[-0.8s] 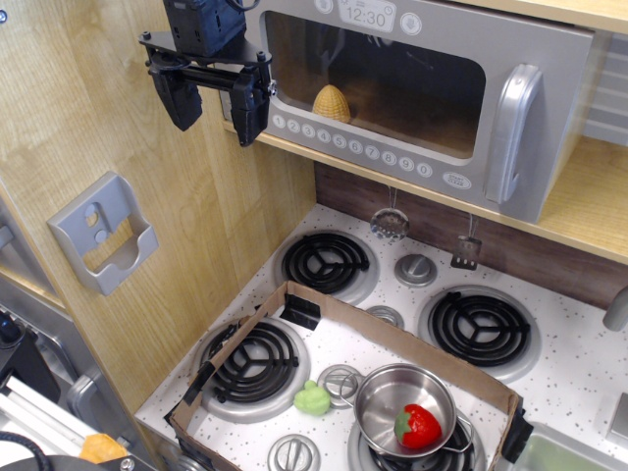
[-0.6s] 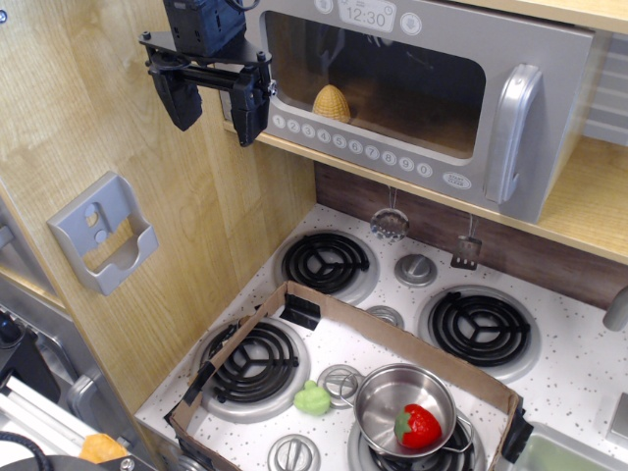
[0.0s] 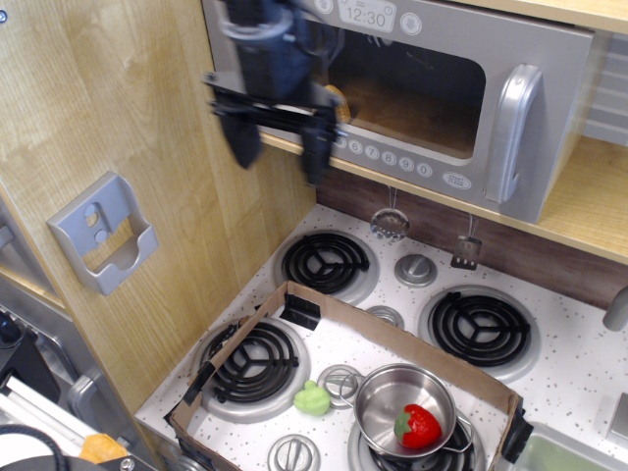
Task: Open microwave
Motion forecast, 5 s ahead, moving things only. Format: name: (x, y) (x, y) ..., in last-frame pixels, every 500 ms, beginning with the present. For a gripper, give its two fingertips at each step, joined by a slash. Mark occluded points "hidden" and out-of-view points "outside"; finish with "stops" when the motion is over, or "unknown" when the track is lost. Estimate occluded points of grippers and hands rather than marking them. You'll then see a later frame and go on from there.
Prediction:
gray microwave door: (389, 92) (389, 92) (389, 92) (389, 92) (389, 92) (385, 97) (366, 112) (344, 128) (332, 138) (338, 134) (339, 133)
black robot gripper: (245, 167)/(314, 185) (318, 181)/(396, 204) (388, 181)/(468, 208) (426, 156)/(505, 183) (446, 146)/(515, 169) (459, 173)/(505, 187) (391, 216)/(450, 227) (303, 258)/(386, 269) (252, 316)/(354, 316) (361, 343)/(472, 344) (533, 303)/(588, 319)

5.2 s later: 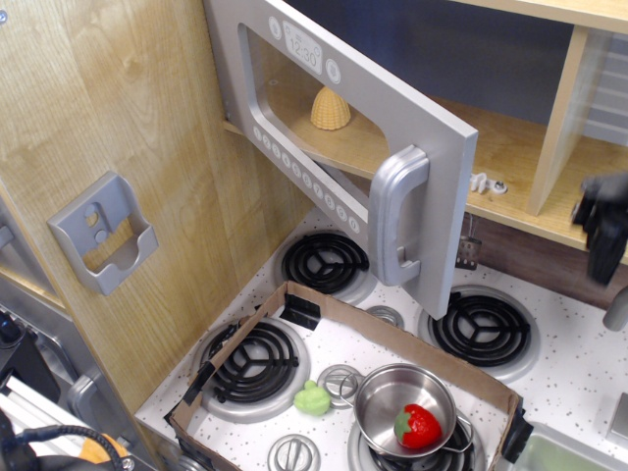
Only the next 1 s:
gray microwave door: (339, 133) (339, 133) (285, 157)
black robot gripper: (601, 284)/(626, 306) (492, 217)/(568, 241) (363, 245)/(450, 262)

